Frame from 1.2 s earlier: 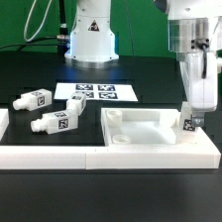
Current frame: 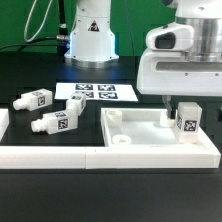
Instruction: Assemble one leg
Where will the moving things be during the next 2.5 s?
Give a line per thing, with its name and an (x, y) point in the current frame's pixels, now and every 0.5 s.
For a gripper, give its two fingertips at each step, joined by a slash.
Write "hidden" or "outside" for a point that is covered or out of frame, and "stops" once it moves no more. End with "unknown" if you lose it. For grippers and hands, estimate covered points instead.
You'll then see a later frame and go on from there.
gripper: (175, 117)/(215, 120) (183, 119)/(208, 121) (184, 118)/(200, 123) (191, 118)/(196, 125) (192, 118)/(193, 125) (194, 96)/(202, 106)

